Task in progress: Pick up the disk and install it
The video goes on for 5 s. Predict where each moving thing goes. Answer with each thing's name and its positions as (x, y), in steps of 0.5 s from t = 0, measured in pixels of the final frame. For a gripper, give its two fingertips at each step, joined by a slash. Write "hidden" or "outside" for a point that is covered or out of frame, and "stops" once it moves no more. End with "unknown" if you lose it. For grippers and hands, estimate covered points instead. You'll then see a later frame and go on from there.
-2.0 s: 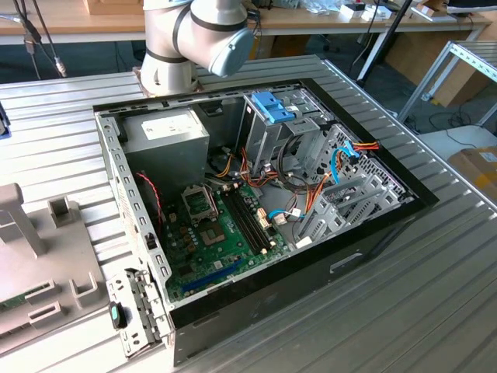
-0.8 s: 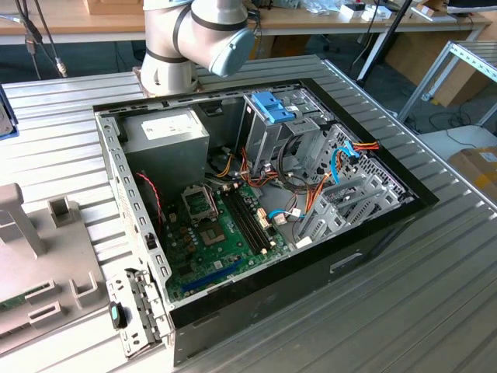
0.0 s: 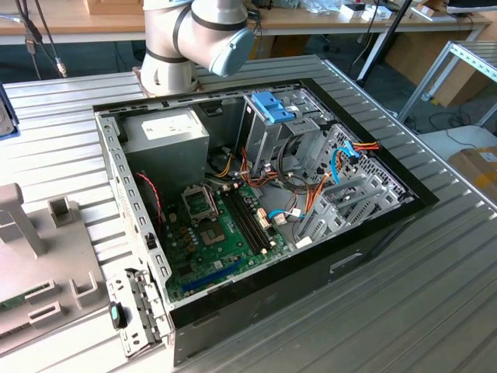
hard disk in blue caddy: (0, 73) (0, 72) (0, 70) (0, 68) (2, 66) (9, 64) (23, 62) (37, 61) (50, 59) (64, 58) (77, 57)
gripper: outside outside outside outside outside outside outside (5, 20)/(10, 33) (19, 20)/(24, 32) (35, 19)/(41, 31) (48, 18)/(55, 31)

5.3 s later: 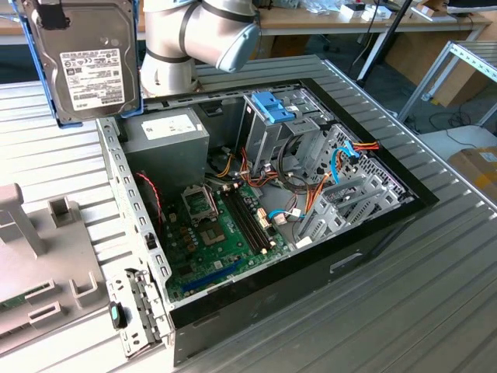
hard disk in blue caddy: (85, 57) (102, 55) (102, 55) (103, 55) (103, 55) (108, 55) (117, 54) (125, 54) (128, 54) (129, 54) (132, 53)
gripper: (61, 18)/(68, 30) (74, 17)/(81, 29) (74, 17)/(82, 29) (74, 17)/(82, 29) (76, 17)/(83, 29) (82, 17)/(90, 29) (96, 16)/(103, 28) (103, 16)/(110, 28) (103, 16)/(111, 27) (103, 16)/(111, 27) (108, 16)/(116, 27)

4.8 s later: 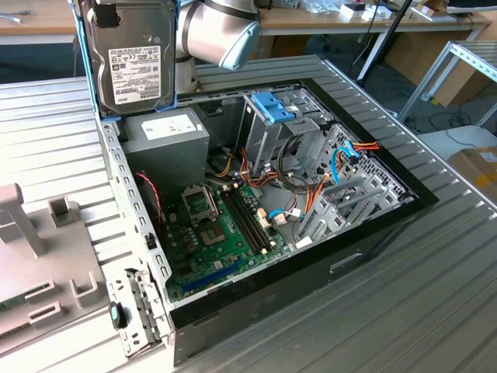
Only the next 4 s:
hard disk in blue caddy: (130, 54) (136, 53) (145, 53) (156, 53) (161, 58) (165, 64) (169, 68) stops
gripper: (105, 16)/(113, 27) (113, 16)/(121, 27) (126, 15)/(135, 26) (133, 17)/(142, 28) (139, 23)/(148, 35) (143, 29)/(153, 41) stops

